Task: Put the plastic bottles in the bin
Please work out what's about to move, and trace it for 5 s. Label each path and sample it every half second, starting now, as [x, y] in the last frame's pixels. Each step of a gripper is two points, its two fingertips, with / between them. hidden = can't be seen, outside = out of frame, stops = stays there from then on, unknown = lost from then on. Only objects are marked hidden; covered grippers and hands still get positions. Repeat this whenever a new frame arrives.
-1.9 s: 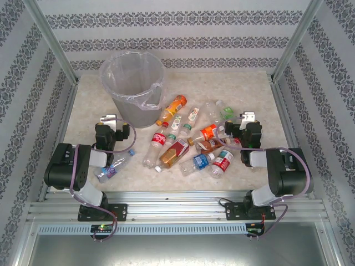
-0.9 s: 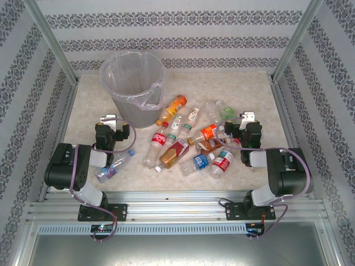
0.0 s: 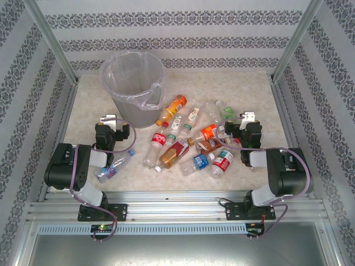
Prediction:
blue-capped water bottle: [114, 167] [115, 169] [117, 170] [120, 170] [122, 170] [122, 171] [123, 165] [122, 147] [124, 117] [133, 84] [139, 63]
robot's left gripper: [105, 123]/[124, 123] [99, 119]/[118, 118] [96, 122]/[116, 116] [102, 159]/[122, 151] [109, 181]/[126, 171] [116, 182]/[131, 172] [120, 177]/[131, 170] [120, 157]/[132, 151] [118, 128]/[131, 124] [122, 95]/[136, 94] [133, 70]/[147, 71]
robot's right gripper: [230, 120]/[249, 120] [236, 113]/[257, 114] [226, 114]/[247, 117] [216, 126]/[235, 129] [216, 131]/[235, 134] [216, 134]/[235, 137] [216, 134]/[235, 137] [211, 130]/[229, 130] [207, 120]/[224, 118] [206, 122]/[223, 118] [201, 119]/[218, 115]

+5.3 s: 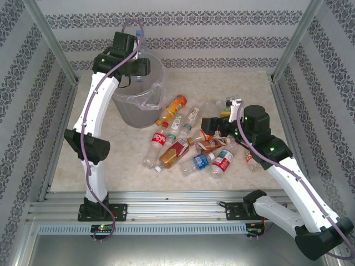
blue-capped water bottle: [140, 59] [140, 69] [140, 79] [140, 86] [140, 89] hidden hidden hidden hidden hidden hidden
robot's left gripper: [133, 67]/[145, 67] [134, 79]/[145, 79] [134, 88]/[145, 89] [133, 94]/[145, 95] [133, 96]/[147, 97] [131, 96]/[150, 97] [129, 81]/[149, 81] [134, 87]/[153, 89] [163, 100]/[178, 108] [168, 104]/[181, 111] [170, 105]/[183, 112]
robot's right gripper: [202, 119]/[220, 115] [201, 120]/[219, 117] [199, 120]/[217, 117] [199, 119]/[217, 116] [200, 119]/[218, 116] [201, 119]/[220, 116] [211, 122]/[230, 123] [227, 128]/[244, 134] [241, 138]/[258, 147] [243, 146]/[260, 155] [242, 150]/[257, 157]

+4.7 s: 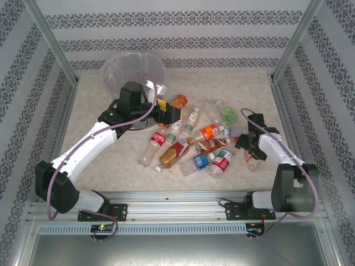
orange-capped clear bottle: [251, 155] [249, 154] [249, 151] [240, 132] [224, 111] [211, 98] [208, 95] [205, 93] [205, 92] [199, 87] [184, 70]
robot's left gripper: [169, 105]/[183, 112] [170, 105]/[183, 112] [170, 105]/[183, 112] [170, 105]/[184, 111] [180, 107]/[191, 111] [194, 107]/[202, 110] [203, 106]/[208, 108] [205, 106]/[209, 109] [208, 109]/[211, 110] [201, 104]/[205, 105] [185, 86]/[192, 88]
robot's right gripper: [242, 147]/[259, 155] [242, 150]/[256, 157] [244, 150]/[254, 155] [243, 135]/[253, 140] [216, 107]/[224, 109] [207, 93]/[213, 96] [205, 92]/[210, 95] [203, 92]/[208, 95] [203, 92]/[208, 94] [204, 93]/[212, 96] [210, 107]/[222, 105]

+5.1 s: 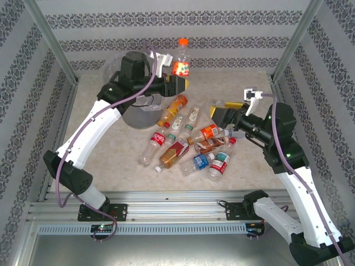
orange-capped clear bottle: [180, 65] [156, 55] [148, 61] [143, 68] hidden hidden hidden hidden hidden hidden hidden
robot's left gripper: [179, 81]/[187, 83] [153, 69]/[164, 70] [140, 73]/[152, 74] [136, 82]/[147, 83] [129, 89]/[141, 90] [124, 84]/[143, 86] [129, 76]/[151, 79] [173, 98]/[186, 105] [185, 109]/[196, 117] [182, 105]/[194, 115] [179, 112]/[191, 122]
robot's right gripper: [211, 108]/[224, 105] [206, 113]/[219, 111] [207, 116]/[221, 113] [207, 108]/[220, 108] [203, 109]/[216, 109] [202, 112]/[216, 111] [210, 113]/[228, 116] [216, 111]/[234, 116] [215, 114]/[230, 113] [207, 107]/[221, 105] [203, 111]/[215, 107]

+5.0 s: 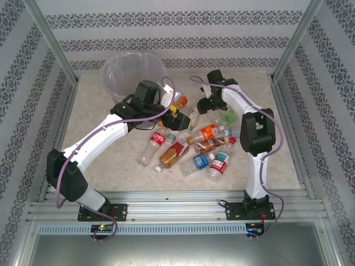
unlabelled clear bottle with white cap: [214, 115] [215, 114] [215, 114] [214, 110] [212, 96] [205, 96] [197, 95] [194, 92] [178, 78] [162, 64] [149, 67]
red-label water bottle: [221, 161] [222, 161] [228, 163] stops
blue-label bottle with white cap: [197, 164] [197, 165] [201, 171] [203, 175] stops
brown coffee bottle: [210, 145] [211, 146] [215, 150] stops
orange-label bottle with gold cap: [206, 134] [206, 135] [209, 137] [207, 141] stops
robot's left gripper: [179, 112]/[191, 122] [179, 112]/[191, 122] [179, 112]/[191, 122] [179, 112]/[191, 121] [180, 108]/[193, 114] [188, 104]/[201, 107] [194, 98]/[204, 100] [196, 98]/[203, 100] [192, 93]/[200, 95] [160, 70]/[171, 73] [135, 67]/[147, 69]
robot's right gripper: [203, 111]/[216, 107] [203, 113]/[216, 109] [201, 115]/[213, 110] [203, 110]/[213, 106] [203, 87]/[214, 86] [198, 82]/[205, 85] [192, 81]/[197, 84] [191, 81]/[197, 85] [201, 82]/[208, 85] [199, 92]/[208, 89] [200, 101]/[210, 96]

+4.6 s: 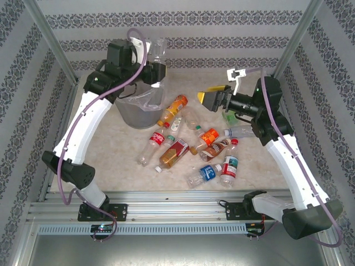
unlabelled clear bottle with white cap: [158, 62] [147, 68] [137, 75] [137, 82] hidden hidden hidden hidden hidden hidden hidden
green-label bottle: [229, 113] [229, 113] [229, 113] [229, 113] [229, 113] [229, 113] [229, 113] [229, 113] [229, 113] [227, 109] [223, 100]
robot's left gripper: [152, 65]/[164, 68] [132, 69]/[144, 71] [131, 82]/[142, 84] [132, 90]/[144, 92] [130, 91]/[145, 93] [128, 80]/[146, 81] [146, 87]/[164, 92] [163, 98]/[177, 107] [167, 99]/[180, 108] [175, 106]/[188, 116] [176, 106]/[189, 116]
robot's right gripper: [198, 94]/[207, 90] [200, 101]/[211, 96] [200, 102]/[211, 98] [199, 102]/[211, 99] [200, 103]/[213, 100] [205, 102]/[220, 102] [214, 109]/[230, 110] [218, 107]/[235, 105] [219, 108]/[234, 105] [219, 114]/[233, 111] [221, 111]/[230, 109]

